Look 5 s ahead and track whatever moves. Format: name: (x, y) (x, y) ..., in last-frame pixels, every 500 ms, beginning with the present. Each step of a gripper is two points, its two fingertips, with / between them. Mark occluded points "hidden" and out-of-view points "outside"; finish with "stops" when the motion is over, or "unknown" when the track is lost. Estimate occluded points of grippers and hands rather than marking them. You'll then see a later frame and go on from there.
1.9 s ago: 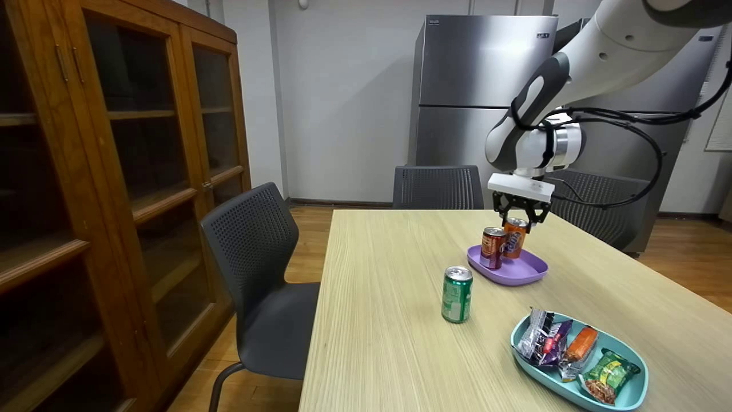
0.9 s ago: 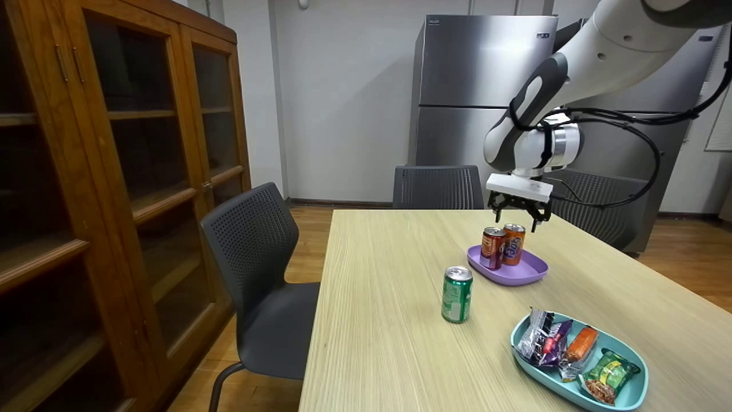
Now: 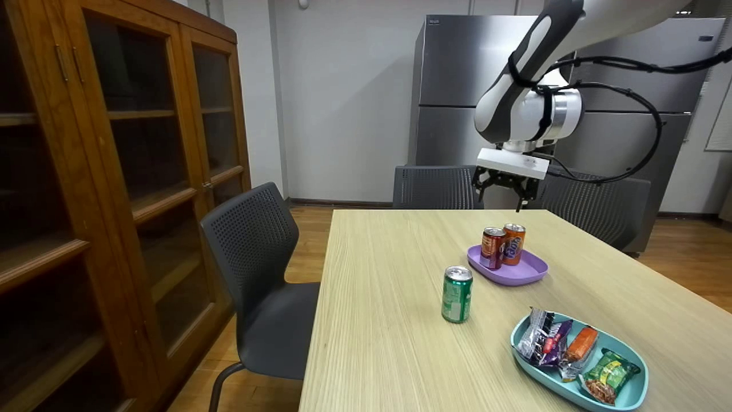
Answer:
gripper: (517, 210)/(482, 203) (510, 212)/(472, 208) (494, 219)/(457, 219) (488, 242)/(458, 249) (491, 247)/(461, 256) (488, 250)/(459, 259) (486, 263)/(457, 272) (479, 271)/(451, 281) (468, 274)/(442, 286) (461, 277)/(441, 288) (462, 279)/(446, 288)

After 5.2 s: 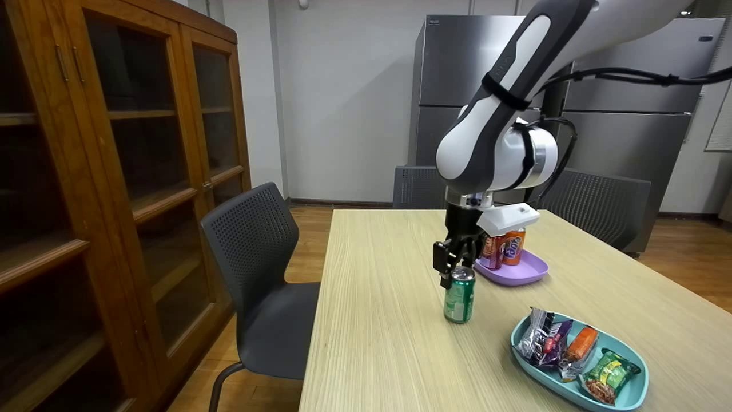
green soda can: (460, 295) (465, 279) (473, 263) (493, 252) (507, 244) (517, 241) (522, 243) (520, 245) (520, 248) stops
gripper: (462, 278)/(446, 287) (463, 264)/(447, 273) (477, 248)/(460, 255) (499, 239)/(482, 245) (513, 231)/(495, 235) (524, 228)/(506, 232) (531, 230)/(511, 234) (529, 234)/(509, 237) (529, 237)/(509, 239) (530, 240)/(509, 242) (530, 242)/(509, 245)

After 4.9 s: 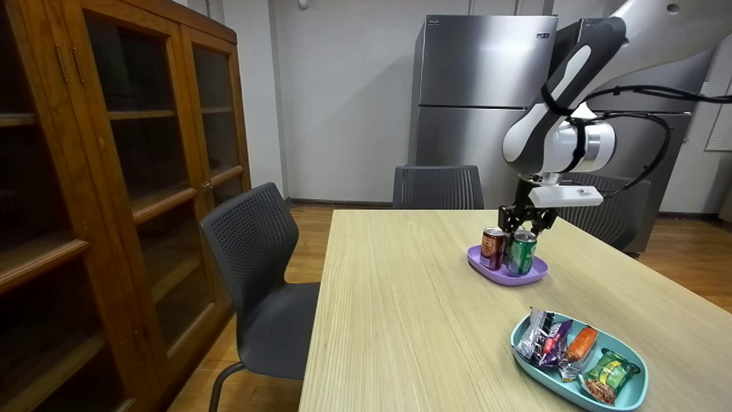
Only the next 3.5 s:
gripper: (530, 242)/(509, 245) (529, 243)/(508, 245) (532, 235)/(501, 239) (524, 219)/(494, 221) (529, 206)/(498, 209) (542, 202)/(510, 206) (560, 206)/(527, 211) (572, 210)/(537, 216)

